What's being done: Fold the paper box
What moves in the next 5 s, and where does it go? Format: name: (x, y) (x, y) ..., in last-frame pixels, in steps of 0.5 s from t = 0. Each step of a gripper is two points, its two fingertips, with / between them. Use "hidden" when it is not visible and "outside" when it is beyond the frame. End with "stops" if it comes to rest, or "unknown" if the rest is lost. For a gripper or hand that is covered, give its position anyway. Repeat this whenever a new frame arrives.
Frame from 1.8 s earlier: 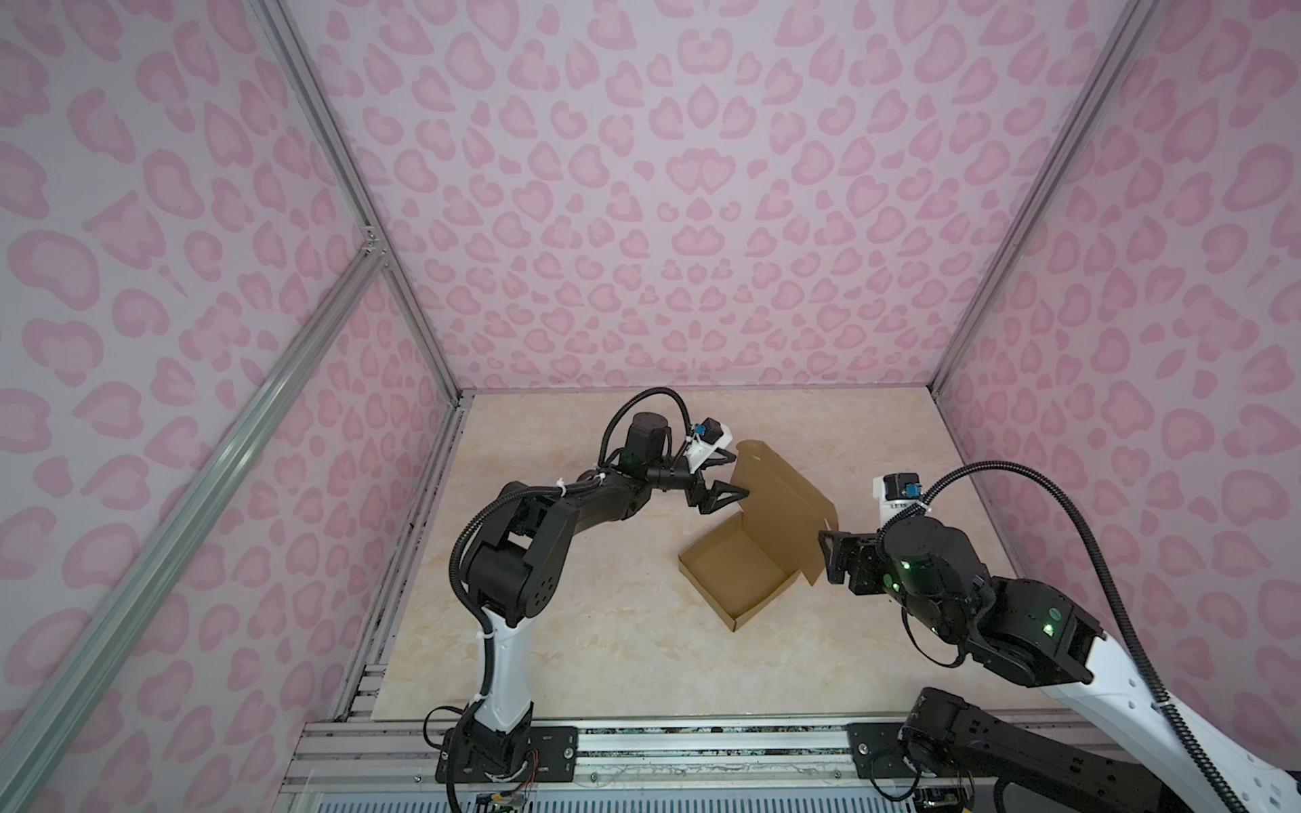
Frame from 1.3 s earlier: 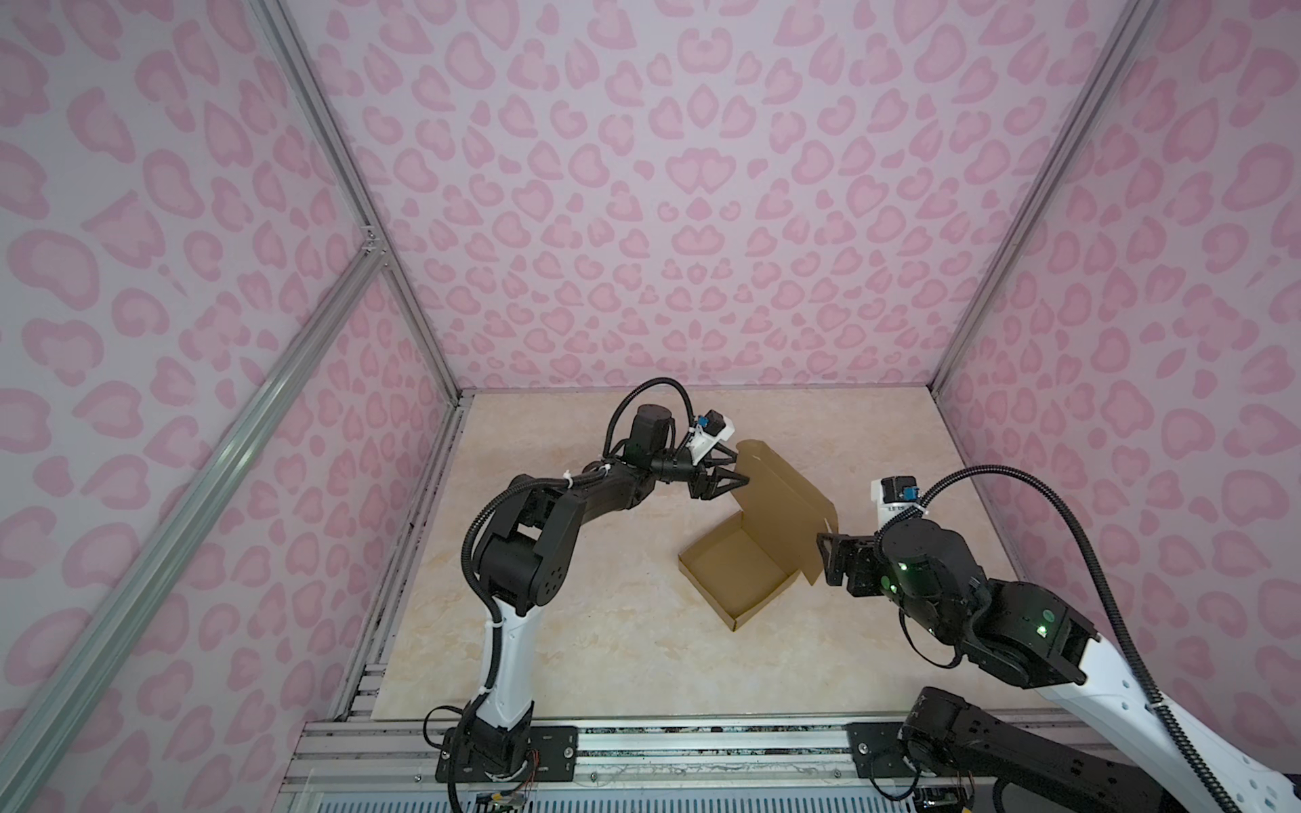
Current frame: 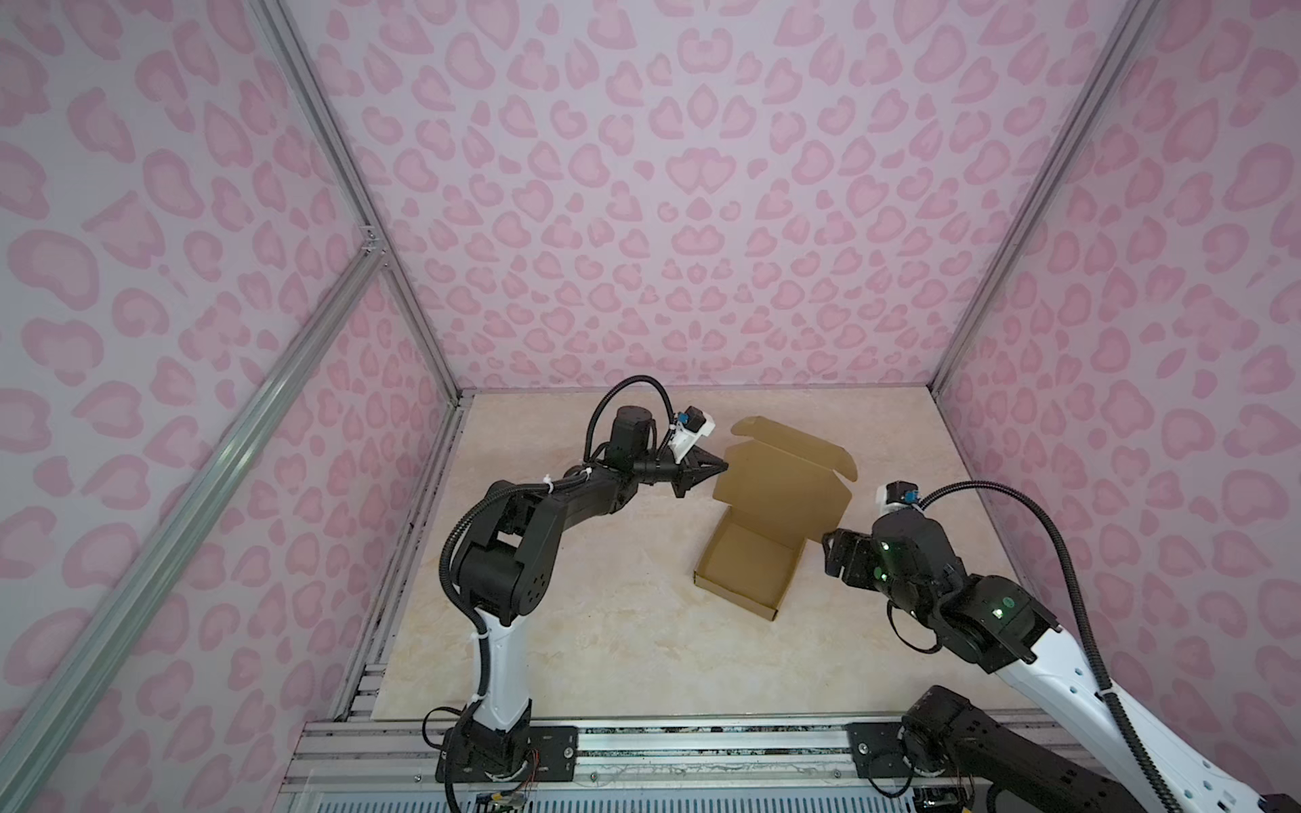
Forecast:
brown cardboard box: (773, 512) (763, 511) (754, 510) (752, 512) (751, 514) (735, 519) (729, 532) (724, 548) (721, 566) (718, 582) (715, 589)
robot's left gripper: (728, 466)/(728, 467) (700, 473)/(701, 474) (699, 480)/(701, 481) (697, 487)/(699, 488) (697, 490)/(698, 491) (688, 487)/(690, 488) (685, 506)/(686, 506) (681, 527)/(683, 528) (679, 547)/(680, 547) (675, 564)/(676, 565) (674, 569)/(676, 570)
robot's right gripper: (825, 538)/(873, 548) (804, 498)/(837, 509) (808, 478)/(841, 486) (797, 473)/(825, 479) (790, 475)/(806, 477) (778, 499)/(785, 499) (771, 508)/(774, 508) (765, 524)/(769, 523) (760, 541)/(763, 541) (762, 556)/(764, 555) (759, 565)/(763, 564)

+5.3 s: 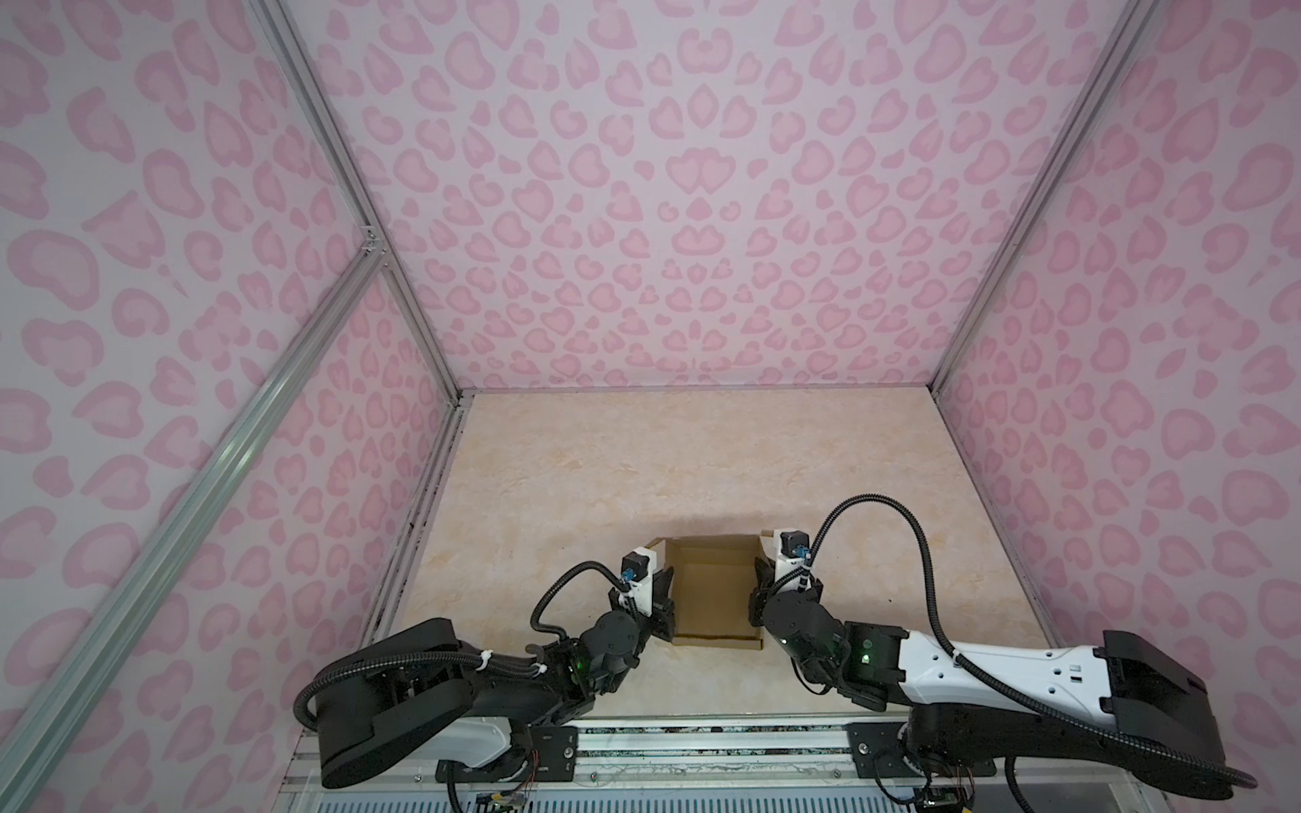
robot's left gripper: (672, 570)/(674, 571) (670, 571)/(672, 571) (668, 574)/(670, 575) (660, 573)/(677, 579) (644, 562)/(671, 572) (623, 541)/(673, 567) (608, 450)/(668, 464) (630, 477)/(679, 479) (639, 516)/(685, 518) (633, 565)/(678, 563) (640, 591)/(685, 588)
robot's right gripper: (756, 561)/(761, 560) (751, 558)/(756, 558) (753, 578)/(757, 577) (751, 581)/(756, 581) (751, 581)/(761, 579) (792, 564)/(806, 562) (794, 468)/(809, 469) (723, 506)/(737, 507) (700, 535)/(716, 535) (695, 589)/(713, 588) (699, 603)/(719, 602)

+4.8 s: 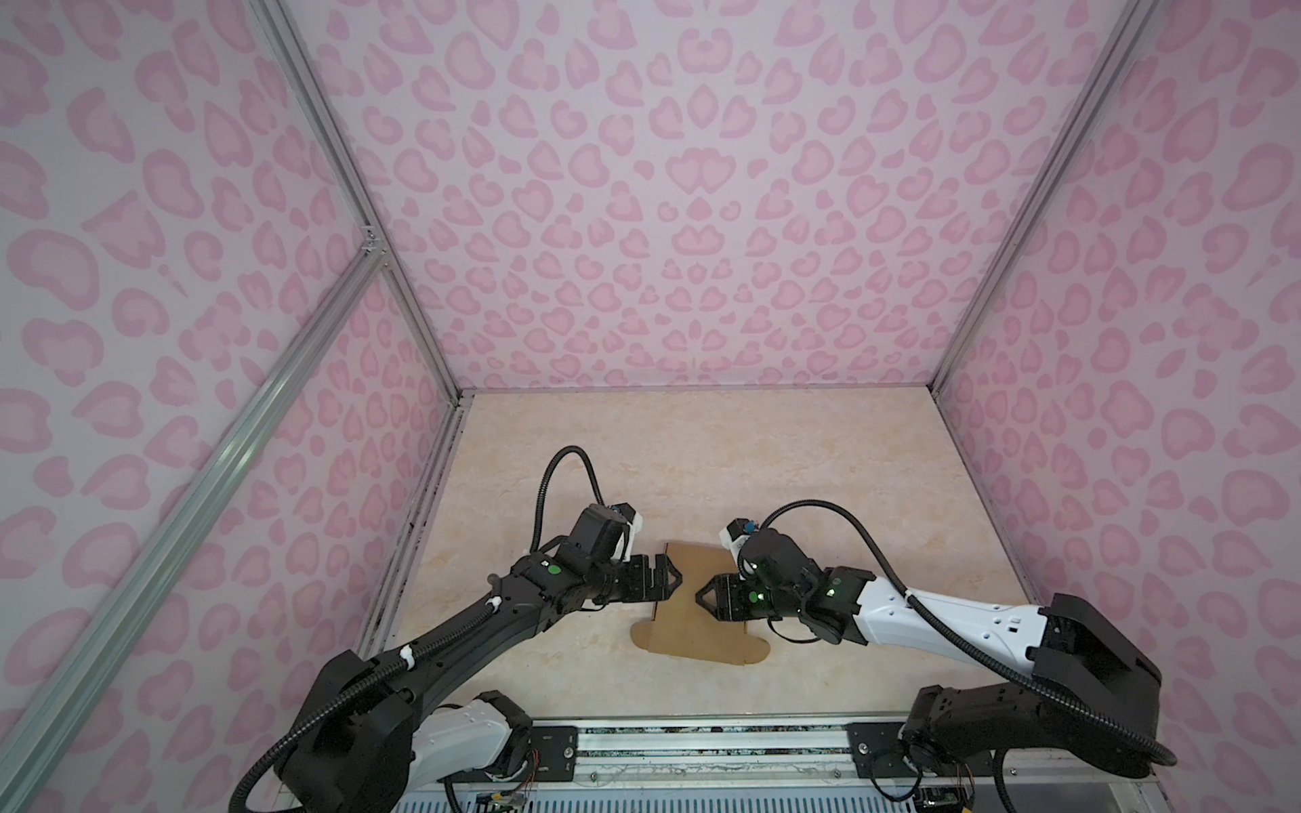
robot's left gripper: (635, 583)/(681, 579) (640, 594)/(685, 591) (644, 562)/(689, 557) (658, 572)/(699, 561) (663, 577)/(703, 564) (658, 573)/(698, 559) (653, 563)/(689, 547) (623, 583)/(664, 571) (606, 586)/(651, 576) stops
robot's right gripper: (697, 598)/(716, 597) (705, 591)/(727, 591) (739, 580)/(763, 585) (721, 587)/(742, 592) (717, 588)/(738, 593) (709, 583)/(730, 588) (719, 567)/(741, 573) (732, 575)/(753, 579) (740, 575)/(754, 577) stops

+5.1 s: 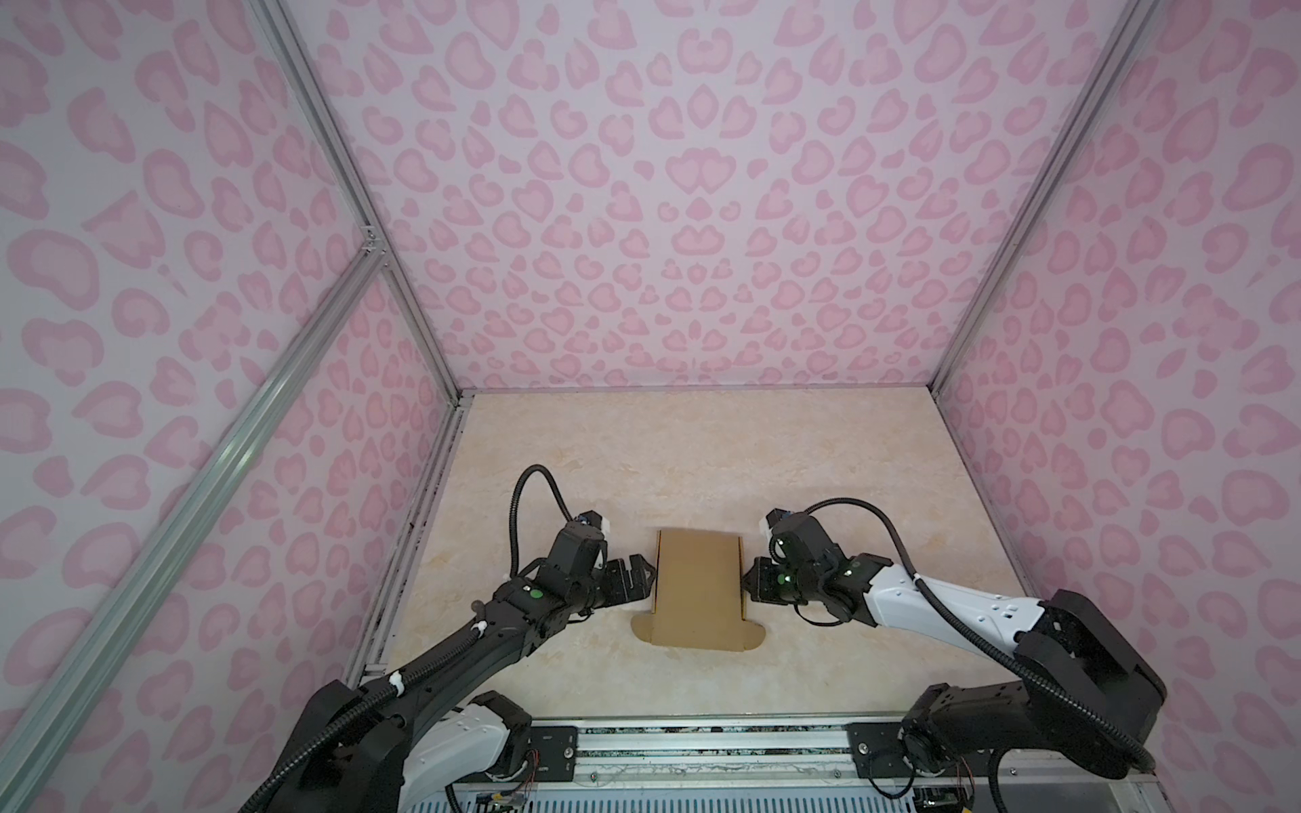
robot's left gripper: (610, 582)/(654, 572) (620, 583)/(661, 571) (641, 576)/(675, 561) (658, 575)/(692, 561) (665, 571)/(691, 560) (670, 571)/(690, 562) (672, 568)/(689, 561) (665, 569)/(678, 563) (656, 568)/(673, 560) (655, 577)/(675, 570) (661, 591)/(681, 585)
robot's right gripper: (743, 582)/(746, 583) (749, 585)/(752, 586) (748, 584)/(750, 585) (748, 584)/(750, 585) (748, 585)/(751, 585) (752, 587)/(754, 588) (754, 584)/(760, 585) (755, 566)/(773, 569) (763, 565)/(782, 569) (752, 576)/(769, 578) (755, 580)/(769, 582)

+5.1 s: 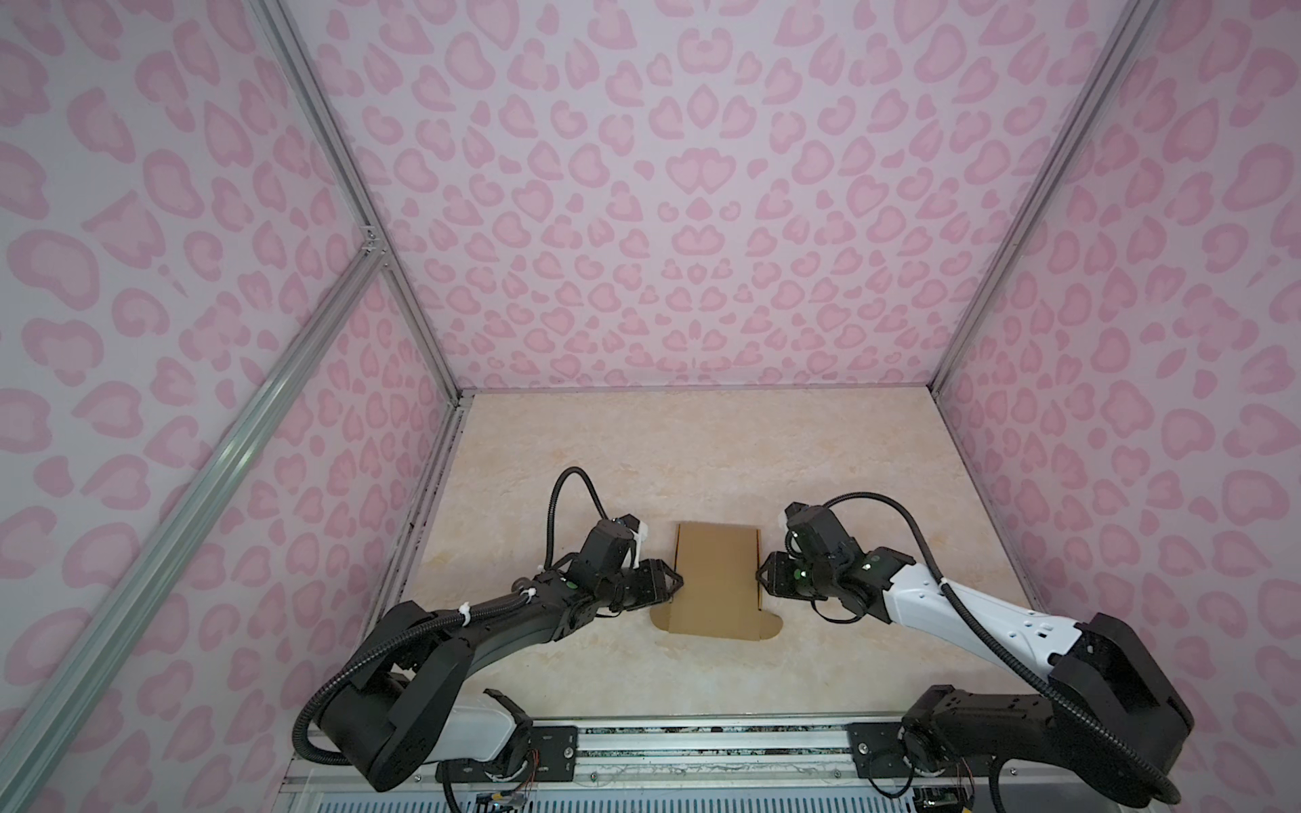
brown cardboard box: (716, 583) (716, 583) (719, 584) (727, 585) (725, 585) (724, 585) (724, 583) (722, 578) (715, 562) (711, 522) (712, 494)
robot's left gripper: (662, 587)/(682, 582) (655, 571)/(678, 566) (648, 567)/(672, 562) (646, 567)/(677, 559) (661, 568)/(692, 559) (678, 572)/(704, 563) (681, 570)/(703, 562) (684, 568)/(702, 562) (671, 556)/(688, 547) (667, 508)/(681, 497) (666, 489)/(679, 475)
robot's right gripper: (757, 576)/(771, 578) (761, 575)/(771, 577) (762, 578)/(766, 579) (765, 582)/(766, 582) (763, 582)/(764, 582) (762, 581)/(763, 582) (762, 583)/(763, 583) (764, 579)/(765, 580) (766, 559)/(790, 564) (765, 526)/(778, 542) (759, 524)/(765, 547)

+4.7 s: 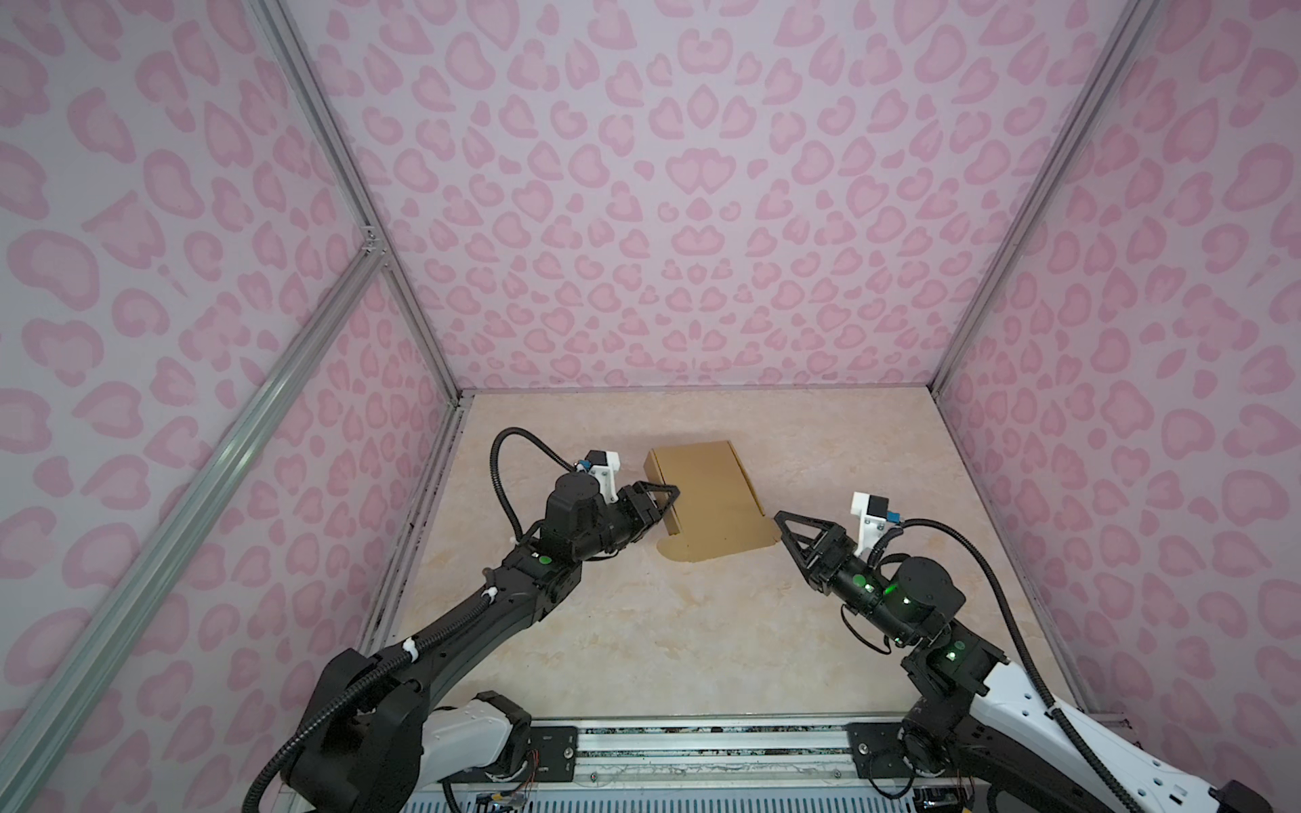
brown cardboard box: (709, 500) (713, 488) (716, 484) (715, 481) (714, 479) (715, 478) (729, 479) (765, 514) (789, 564) (789, 585) (783, 590)
robot's left gripper: (664, 504)/(678, 490) (668, 490)/(680, 475) (669, 491)/(680, 475) (670, 491)/(680, 475) (671, 491)/(680, 475) (670, 493)/(681, 474) (666, 494)/(680, 472) (634, 512)/(659, 495) (627, 535)/(655, 520) (630, 544)/(659, 528) (633, 550)/(660, 534)
robot's right gripper: (776, 515)/(782, 534) (745, 521)/(749, 543) (730, 501)/(727, 523) (724, 497)/(721, 516) (724, 491)/(724, 506) (726, 490)/(726, 503) (738, 490)/(741, 503) (765, 513)/(781, 523) (794, 570)/(820, 573) (789, 586)/(816, 583) (776, 586)/(805, 579)

